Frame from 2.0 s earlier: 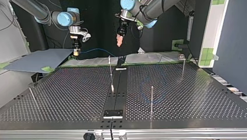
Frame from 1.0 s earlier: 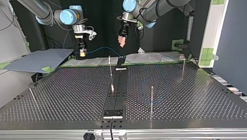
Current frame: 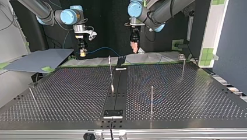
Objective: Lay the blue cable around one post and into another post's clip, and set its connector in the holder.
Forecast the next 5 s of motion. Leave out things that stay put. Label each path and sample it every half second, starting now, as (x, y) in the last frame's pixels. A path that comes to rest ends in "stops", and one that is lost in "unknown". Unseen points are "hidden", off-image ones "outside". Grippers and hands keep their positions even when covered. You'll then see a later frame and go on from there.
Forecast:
robot's left gripper: (134, 46) (136, 55) (139, 64) (146, 64) (152, 72) (160, 81) (153, 93) (156, 89) (155, 81) (164, 73) (171, 69)

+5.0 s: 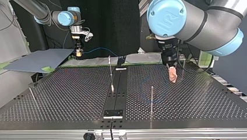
robot's left gripper: (171, 69) (174, 63) (183, 56) (184, 54) (183, 54) (183, 54) (183, 54) (173, 51) (154, 43) (141, 36) (140, 31)

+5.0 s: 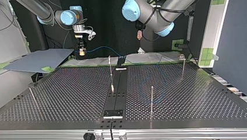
robot's left gripper: (140, 31) (144, 27) (143, 22) (137, 27) (131, 30) (128, 31) (125, 32) (121, 35) (117, 38) (115, 42) (113, 48)
robot's right gripper: (83, 52) (85, 52) (87, 51) (88, 51) (89, 51) (90, 51) (91, 51) (91, 51) (92, 51) stops

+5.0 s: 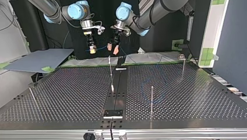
thin blue cable: (146, 69) (145, 69) (145, 68) (144, 67) (144, 67) (144, 68) (143, 69) (142, 69) (141, 70) stops
robot's left gripper: (113, 48) (116, 51) (115, 51) (114, 49) (114, 49) (115, 52) (119, 56) (122, 59) (120, 60) (120, 60) (119, 63)
robot's right gripper: (93, 50) (92, 50) (88, 49) (85, 49) (85, 50) (84, 54) (81, 57) (79, 58) (77, 58) (76, 58) (74, 59)

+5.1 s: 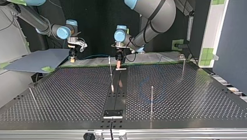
robot's left gripper: (118, 64) (119, 66) (119, 66) (120, 64) (120, 59) (118, 54) (117, 57) (114, 58) (109, 56) stops
robot's right gripper: (74, 59) (73, 61) (70, 63) (71, 62) stops

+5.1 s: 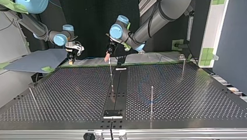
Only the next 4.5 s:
robot's left gripper: (108, 55) (108, 54) (107, 42) (114, 46) (129, 56) (145, 66) (153, 71) (160, 78) (156, 82) (158, 84)

